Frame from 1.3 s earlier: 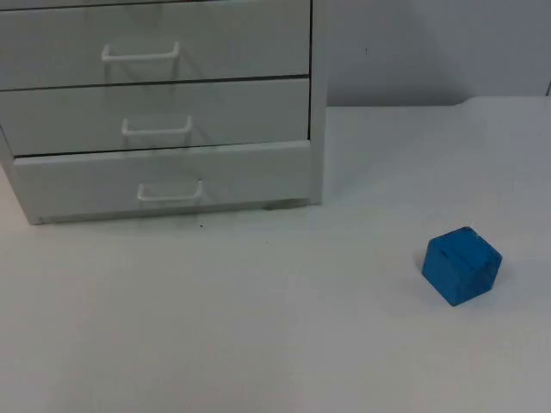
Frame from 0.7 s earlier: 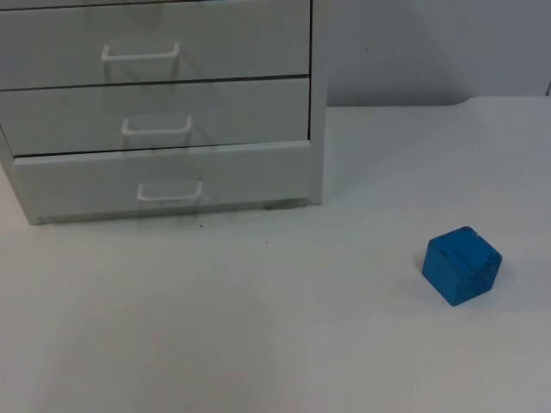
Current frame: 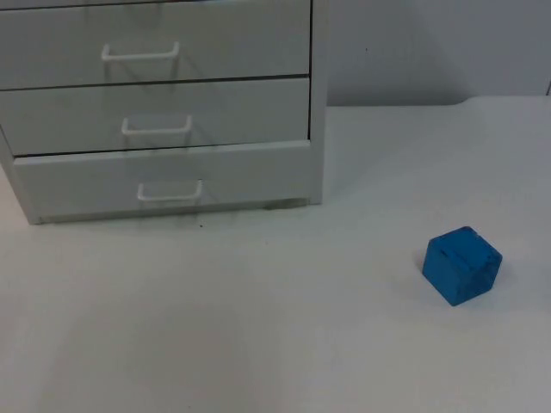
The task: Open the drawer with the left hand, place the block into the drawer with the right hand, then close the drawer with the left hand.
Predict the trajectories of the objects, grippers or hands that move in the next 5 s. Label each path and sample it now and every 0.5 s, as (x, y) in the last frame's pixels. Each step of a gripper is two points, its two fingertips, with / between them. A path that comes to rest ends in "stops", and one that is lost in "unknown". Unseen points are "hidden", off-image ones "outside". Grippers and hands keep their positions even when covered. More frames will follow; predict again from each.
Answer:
gray drawer with white handle: (164, 179) (164, 179) (164, 179) (164, 179) (164, 179) (164, 179) (164, 179) (166, 208) (166, 238) (164, 241) (164, 244)
robot's left gripper: outside outside/(23, 158) (147, 153)/(189, 214) (195, 217)/(208, 283) (162, 221)/(173, 277) (179, 212)/(192, 261) (180, 202)/(192, 247) (186, 232)/(187, 238) (179, 342)/(179, 348) (176, 339)/(179, 365) (162, 334)/(179, 405)

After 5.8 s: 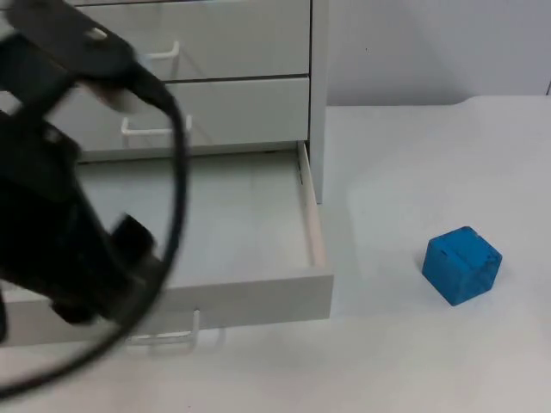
blue block: (461, 266) (461, 266) (461, 266) (461, 266) (461, 266) (464, 235) (468, 184) (473, 133) (384, 138) (272, 150) (243, 219)
robot's left gripper: (69, 224)/(134, 274) outside outside outside outside outside outside outside outside outside outside
robot's right gripper: outside outside outside outside outside (456, 248)/(527, 213) (424, 282)/(467, 263) (445, 137)/(486, 121) (356, 132)/(403, 115) (245, 143)/(289, 131) (210, 219)/(250, 208)

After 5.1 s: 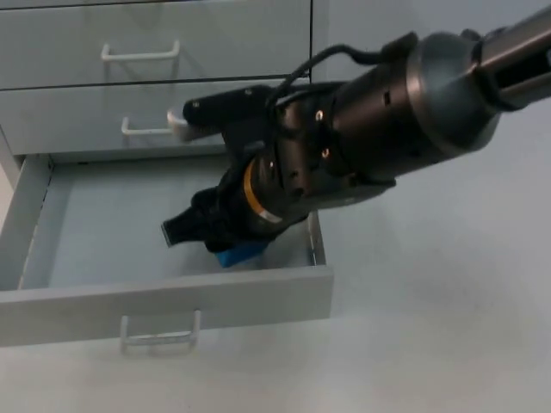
robot's left gripper: outside outside outside outside outside outside outside outside outside outside (56, 224)/(56, 224)
robot's right gripper: (211, 230)/(251, 218) (185, 203)/(246, 189) (250, 115)/(325, 107) (359, 205)/(431, 184) (549, 164)/outside outside outside outside outside stops

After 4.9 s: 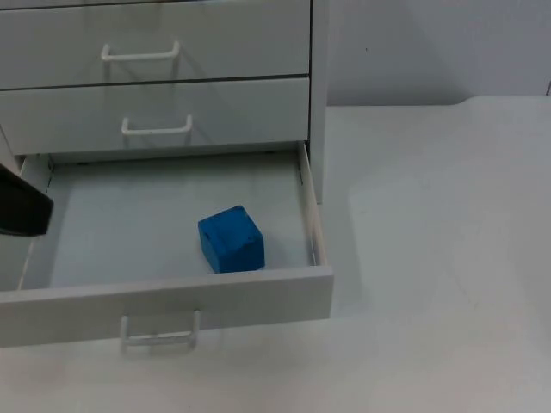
blue block: (232, 241) (232, 241) (232, 241) (232, 241) (232, 241) (232, 225) (223, 170) hidden hidden hidden hidden
gray drawer with white handle: (164, 244) (164, 244) (164, 244) (164, 244) (164, 244) (164, 229) (161, 201) (162, 184) (163, 180) stops
robot's left gripper: (37, 221)/(37, 221) (131, 225)/(131, 225) (179, 282)/(179, 282) (219, 338)/(219, 338) (239, 326)/(239, 326) (201, 298)/(201, 298) (179, 230)/(179, 230) (153, 188)/(153, 188) (152, 186)/(152, 186) (165, 198)/(165, 198) (175, 181)/(175, 181)

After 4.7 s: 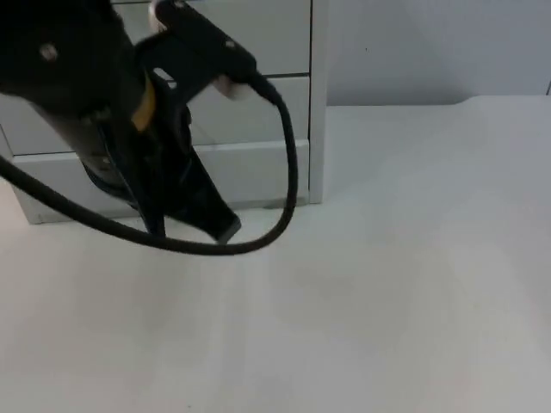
robot's left gripper: (171, 203)/(171, 203) (140, 156)/(140, 156) outside outside outside outside outside outside outside outside outside

